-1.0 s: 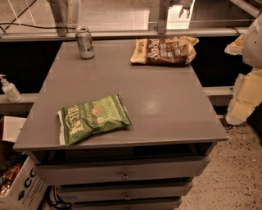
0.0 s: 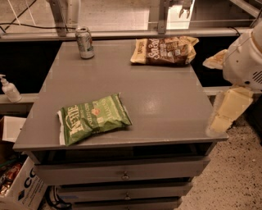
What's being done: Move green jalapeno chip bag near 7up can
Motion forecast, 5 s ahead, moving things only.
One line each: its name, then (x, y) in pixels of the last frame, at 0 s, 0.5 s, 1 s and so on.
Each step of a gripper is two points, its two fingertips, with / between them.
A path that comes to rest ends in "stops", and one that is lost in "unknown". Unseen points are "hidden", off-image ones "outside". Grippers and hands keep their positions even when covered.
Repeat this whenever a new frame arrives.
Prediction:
green jalapeno chip bag: (94, 119) (94, 119) (94, 119) (94, 119) (94, 119) (94, 119) (94, 119) (92, 114) (93, 108) (95, 96) (98, 75)
robot gripper: (204, 64)/(212, 134) (165, 73)/(172, 141) (130, 76)/(137, 142) (130, 77)/(137, 143) (124, 78)/(130, 144) (112, 79)/(117, 142) (107, 80)/(110, 137) (105, 89)/(107, 124) (103, 97)/(105, 111) (106, 84)/(106, 95) (110, 62)/(109, 73)

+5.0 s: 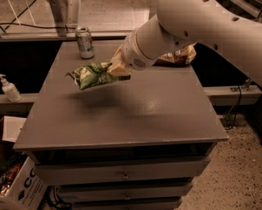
green jalapeno chip bag: (98, 75) (100, 68) (101, 62) (104, 55) (107, 48) (108, 46) (105, 50) (101, 55) (99, 57) (97, 58) (97, 59)
robot gripper: (110, 62)/(109, 73) (111, 55)/(111, 66) (112, 49)/(112, 59) (113, 42)/(114, 52) (117, 36)/(117, 46) (117, 34)/(118, 43) (113, 38)/(113, 48) (109, 43)/(110, 52) (106, 46)/(107, 55) (104, 46)/(106, 61) (103, 37)/(110, 71)

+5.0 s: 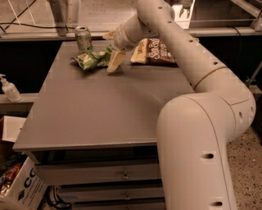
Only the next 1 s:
robot gripper: (103, 37)/(110, 71) (110, 26)/(114, 72) (120, 21)/(122, 70)

